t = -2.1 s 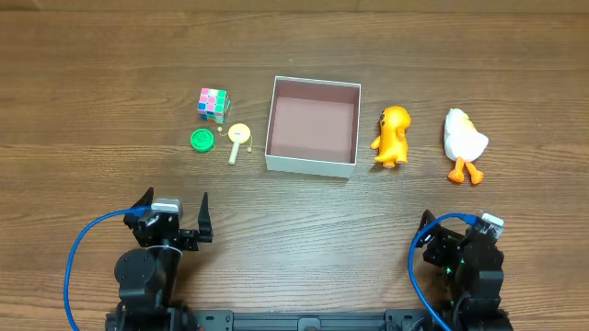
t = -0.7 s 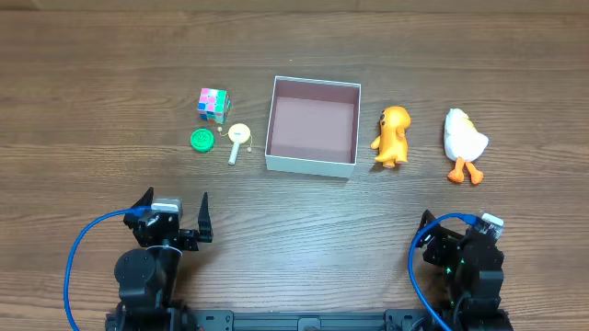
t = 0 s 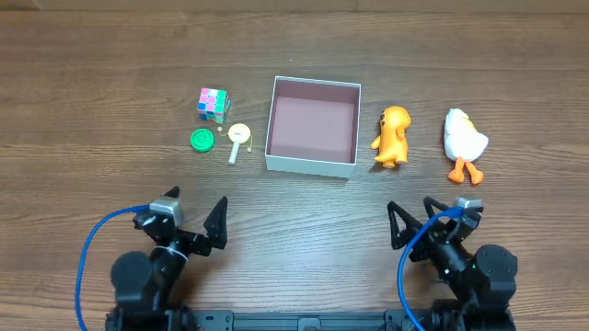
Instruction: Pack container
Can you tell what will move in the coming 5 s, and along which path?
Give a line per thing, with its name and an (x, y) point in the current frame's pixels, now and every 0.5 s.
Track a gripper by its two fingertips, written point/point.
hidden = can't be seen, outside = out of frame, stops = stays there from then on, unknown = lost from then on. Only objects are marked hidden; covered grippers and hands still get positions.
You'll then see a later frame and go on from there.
orange toy dinosaur: (392, 137) (392, 137) (392, 137) (392, 137) (389, 129) (355, 120) (296, 117) stops
white plush duck: (465, 143) (465, 143) (465, 143) (465, 143) (465, 143) (465, 143) (465, 143) (465, 143) (465, 143) (469, 144) (422, 102)
robot's left gripper: (180, 191)/(224, 199) (150, 158)/(202, 157) (135, 139)/(186, 134) (141, 145)/(190, 140) (107, 127)/(167, 121) (91, 144)/(155, 136) (105, 138)/(164, 131) (99, 136)/(161, 132) (81, 161)/(150, 156) stops
robot's right gripper: (391, 206)/(425, 200) (408, 163)/(451, 167) (386, 124)/(425, 134) (384, 130)/(414, 139) (395, 144)/(399, 145) (335, 102)/(337, 102) (297, 124)/(303, 125) (307, 105)/(354, 108) (447, 113)/(487, 137) (457, 145)/(475, 154) (419, 114)/(424, 116)

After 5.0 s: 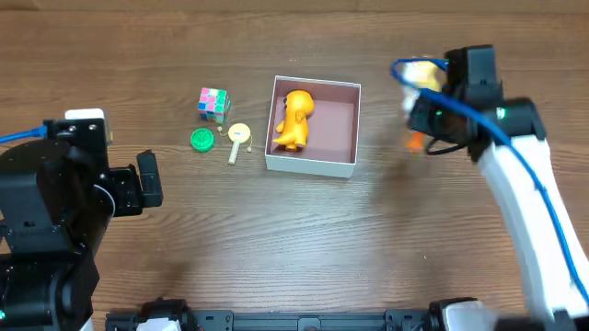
white plush duck: (422, 102) (333, 112) (334, 124) stops
multicolored puzzle cube: (214, 105) (214, 105) (214, 105) (214, 105) (214, 105) (214, 105) (228, 101) (278, 117) (318, 150) stops
robot's left gripper: (82, 162)/(150, 156) (82, 161)/(150, 156) (84, 161)/(152, 156) (137, 117)/(189, 115) (181, 91)/(222, 106) (195, 100)/(229, 107) (200, 96)/(221, 100) (288, 99)/(313, 104) (300, 143)/(342, 147) (188, 110)/(243, 108) (166, 139)/(210, 139)
robot's right gripper: (419, 114)/(424, 116) (331, 128)/(335, 129) (344, 81)/(392, 97) (434, 100)/(480, 127) (434, 108)/(481, 133) (435, 111)/(483, 136) (437, 115)/(485, 140) (437, 115)/(484, 139) (437, 115)/(484, 140) (436, 116)/(485, 140) (435, 120)/(484, 144)

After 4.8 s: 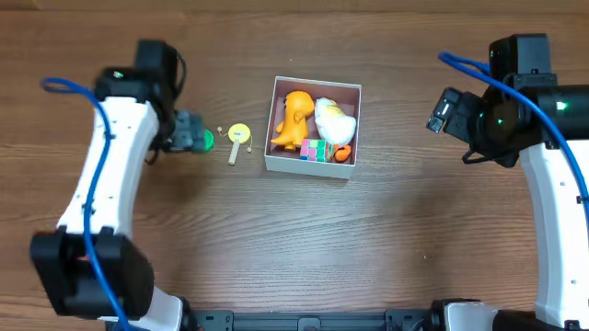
green round toy: (202, 140) (202, 140) (199, 145) (252, 143) (301, 142) (287, 151) (283, 153) (283, 153) (283, 153) hidden (283, 153)
yellow wooden rattle drum: (237, 141) (237, 141) (237, 141) hidden hidden (237, 141) (237, 141) (237, 141) (233, 132) hidden (312, 124)
robot's left gripper: (142, 150)/(191, 144) (181, 139)/(221, 139) (192, 138)/(212, 138) (213, 97)/(235, 99) (294, 136)/(313, 142) (248, 121)/(290, 129) (210, 153)/(240, 154) (226, 153)/(246, 155) (229, 161)/(232, 161) (305, 125)/(308, 126) (212, 107)/(258, 111)
robot's right gripper: (435, 120)/(484, 144) (435, 120)/(484, 144) (436, 121)/(486, 145) (436, 123)/(486, 147) (436, 125)/(486, 148) (437, 130)/(488, 152) (437, 130)/(487, 153) (437, 132)/(488, 154) (437, 134)/(488, 156) (437, 135)/(488, 157) (444, 125)/(499, 142)

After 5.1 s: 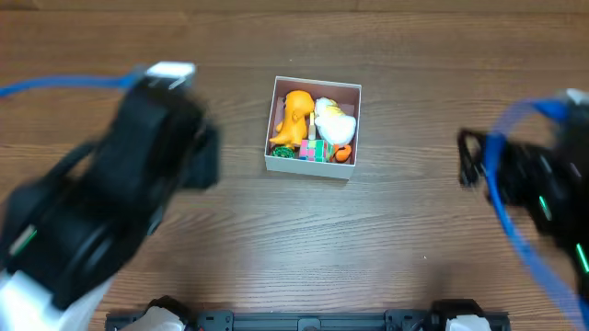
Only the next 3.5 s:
robot's left gripper: (159, 133)/(213, 134) (48, 210)/(127, 196) (49, 210)/(128, 195) (49, 210)/(128, 196) (49, 210)/(128, 196) (43, 177)/(101, 138) (141, 189)/(190, 184) (150, 196)/(197, 192)
robot's right gripper: (460, 135)/(518, 147) (476, 261)/(537, 260) (473, 198)/(539, 197) (396, 216)/(438, 209) stops

